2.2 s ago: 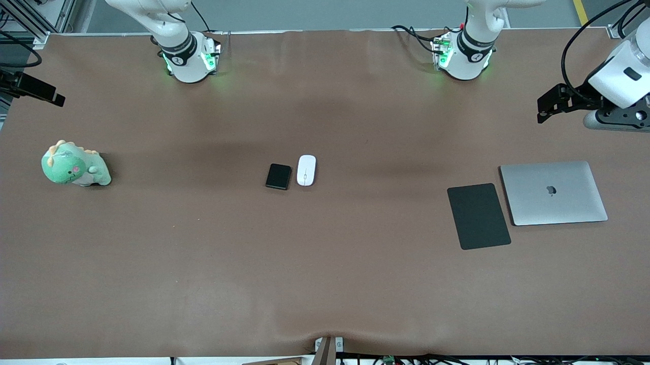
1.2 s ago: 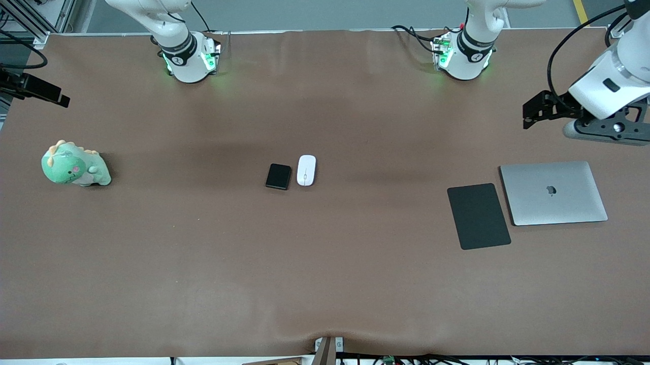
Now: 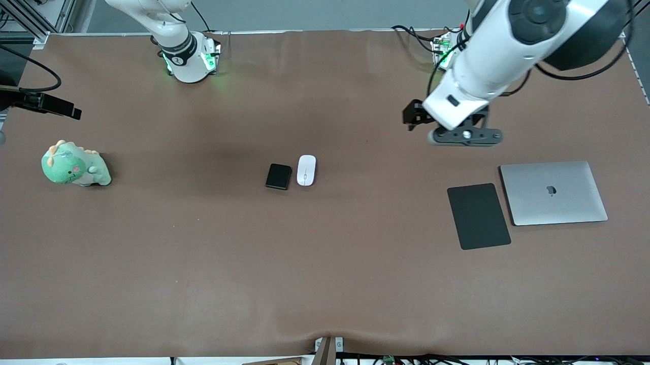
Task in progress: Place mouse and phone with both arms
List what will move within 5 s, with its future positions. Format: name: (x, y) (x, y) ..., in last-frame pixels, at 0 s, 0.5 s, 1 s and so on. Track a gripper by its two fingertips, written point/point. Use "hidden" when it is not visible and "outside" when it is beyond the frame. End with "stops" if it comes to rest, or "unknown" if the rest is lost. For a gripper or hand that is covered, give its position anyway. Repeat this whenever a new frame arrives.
robot's left gripper: (409, 128)/(447, 129) (357, 125)/(393, 125) (314, 133)/(346, 132) (295, 144)/(323, 144) (289, 158)/(316, 158) (296, 167)/(322, 167) (293, 168)/(319, 168) (294, 169)/(319, 169) (295, 171)/(320, 172) (298, 174)/(313, 175) (300, 178)/(316, 178)
robot's right gripper: (42, 109)/(80, 115) (57, 125)/(93, 131) (70, 136)/(106, 141) (88, 145)/(122, 150) (104, 153)/(137, 157) (125, 164)/(156, 167) (135, 170)/(165, 172) (149, 177)/(178, 179) (162, 180)/(192, 182) (169, 181)/(198, 183) (184, 183)/(212, 186)

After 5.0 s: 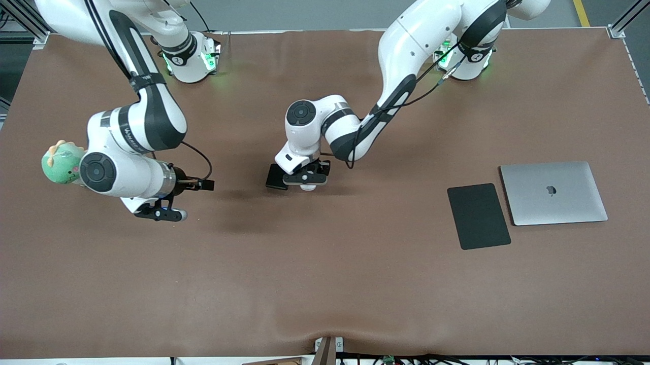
white computer mouse: (309, 175) (328, 185) (342, 193) hidden hidden hidden (473, 223) (481, 227) stops
small black phone: (278, 176) (278, 176) (278, 176) (278, 176) (278, 176) (278, 176) (278, 176) (266, 181) (235, 185) (199, 181) (171, 175)
robot's left gripper: (300, 178)/(316, 178) (313, 186)/(330, 185) (346, 200)/(365, 197) (383, 206)/(402, 204) (426, 213)/(446, 212) (461, 218)/(481, 218) (464, 225)/(482, 225) (474, 231)/(491, 232) (473, 234)/(491, 234) (469, 235)/(491, 235) (469, 236)/(498, 237)
robot's right gripper: (183, 183)/(212, 186) (214, 183)/(240, 187) (239, 180)/(264, 185) (258, 179)/(282, 184) (266, 177)/(290, 181) (266, 176)/(290, 179) (269, 176)/(288, 179) (255, 180)/(276, 184) (225, 185)/(246, 190) (189, 183)/(210, 185) (162, 176)/(182, 177)

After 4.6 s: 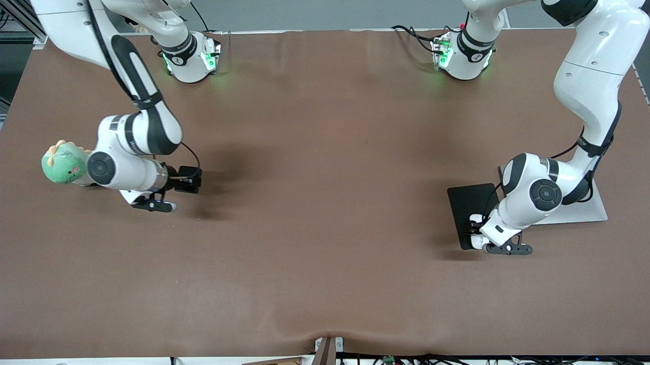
small black phone: (188, 179) (165, 173) (155, 171) stops
robot's left gripper: (468, 235)/(494, 236) (471, 233)/(501, 235) (485, 218)/(520, 219) (500, 198)/(538, 196) (537, 155)/(579, 155) (578, 118)/(622, 119) (566, 114)/(611, 118) stops
robot's right gripper: (179, 180)/(199, 183) (156, 174)/(177, 176) (146, 174)/(165, 175) (144, 170)/(163, 171) (144, 170)/(163, 171) (126, 178)/(151, 177) (107, 182)/(135, 181) (92, 194)/(123, 190) (64, 196)/(100, 191) (46, 181)/(85, 176) (23, 143)/(65, 139)

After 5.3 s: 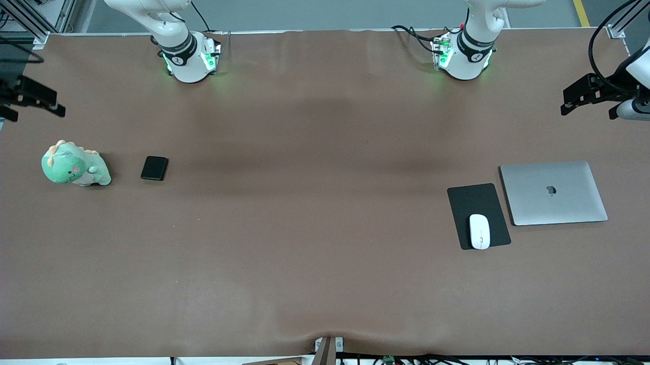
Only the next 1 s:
robot's right gripper: (20, 118)/(64, 114) (43, 106)/(83, 104) (42, 107)/(82, 106)

